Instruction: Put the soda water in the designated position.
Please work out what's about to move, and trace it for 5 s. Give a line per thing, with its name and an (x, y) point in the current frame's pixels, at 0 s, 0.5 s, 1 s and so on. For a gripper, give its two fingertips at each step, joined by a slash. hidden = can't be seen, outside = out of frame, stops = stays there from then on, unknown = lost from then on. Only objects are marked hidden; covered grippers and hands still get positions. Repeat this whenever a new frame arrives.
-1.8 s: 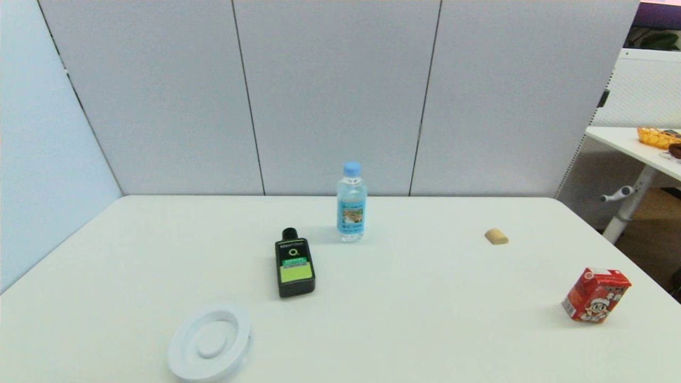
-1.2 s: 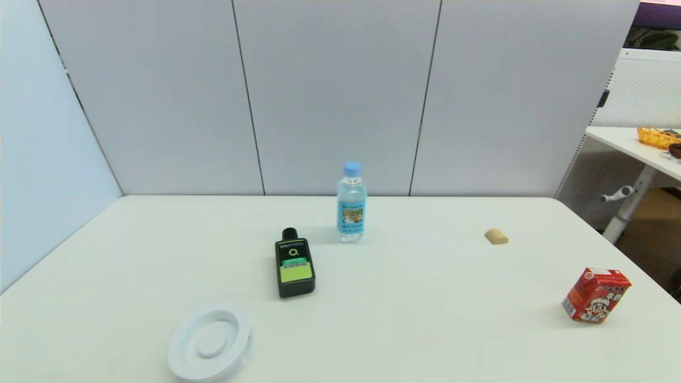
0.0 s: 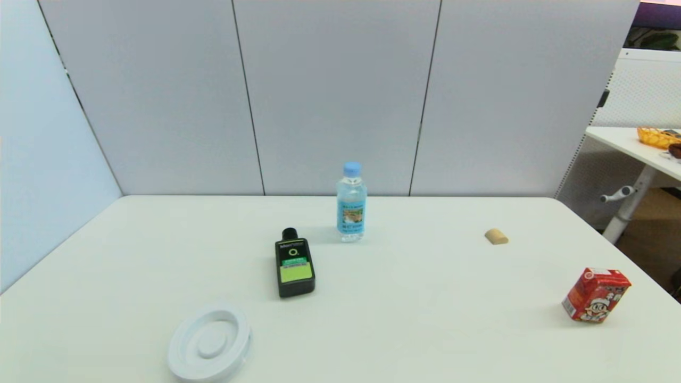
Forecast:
robot's left gripper: outside outside outside/(45, 221) (135, 149)/(199, 168) (292, 134)/(360, 153) (349, 152)/(410, 169) (325, 171)/(380, 185) (317, 174)/(371, 185) (323, 180)/(377, 192) (330, 187)/(384, 199) (335, 189)/(386, 198)

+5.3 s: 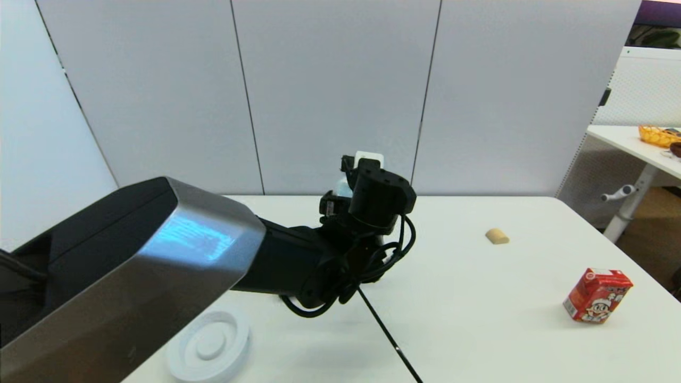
robot's left gripper: (339, 191)/(389, 200) (340, 189)/(387, 195) (327, 187)/(370, 191) (326, 186)/(369, 190) (331, 181)/(375, 185) (334, 181)/(373, 184) (341, 182)/(366, 185) (341, 179)/(367, 181) (341, 165)/(367, 167) (334, 154)/(362, 156) (315, 143)/(346, 145)

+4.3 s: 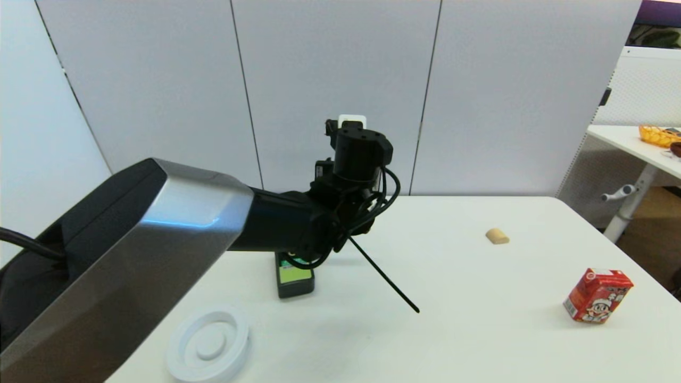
clear water bottle with blue cap and label: hidden hidden (313, 167) (305, 165) (287, 167) (267, 173) (244, 186) (220, 199) (193, 204) (166, 208) (132, 226)
robot's left gripper: (337, 157)/(365, 159) (322, 146)/(352, 148) (304, 138)/(336, 140) (290, 135)/(324, 138) (275, 138)/(311, 141) (255, 142)/(293, 146) (228, 152)/(269, 157) (209, 167)/(252, 174) (194, 176)/(235, 182) (157, 175)/(198, 182) (117, 190)/(161, 196)

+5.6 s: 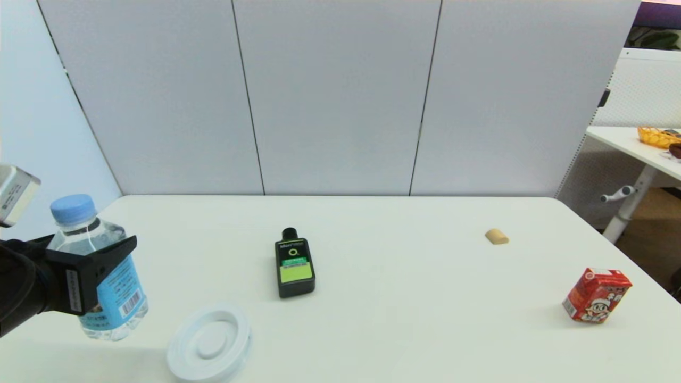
clear water bottle with blue cap and label: (99, 271) (91, 298) (108, 309) (123, 317) (126, 316) (129, 314) stops
robot's left gripper: (81, 232)/(130, 240) (71, 263)/(121, 271) (99, 265)/(144, 273) (110, 279)/(153, 287) (115, 275)/(158, 282) (116, 276)/(158, 281) (120, 272)/(161, 276) (124, 274)/(164, 278) (125, 276)/(166, 280) (115, 275)/(175, 281) (106, 271)/(175, 277)

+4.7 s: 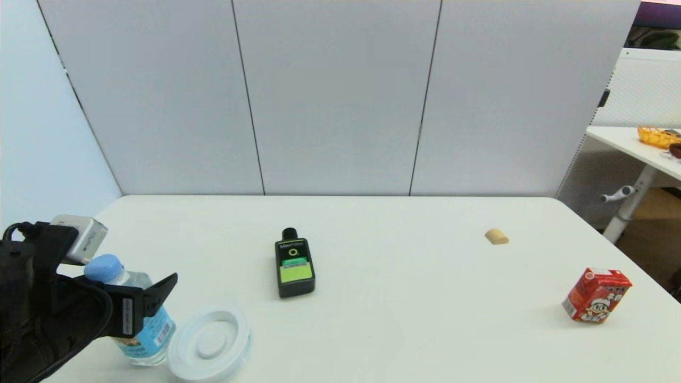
robot's left gripper: (111, 274)/(176, 280) (104, 258)/(175, 264) (100, 230)/(174, 233) (86, 190)/(164, 196) (15, 180)/(109, 185) outside/(40, 220) outside outside outside outside outside

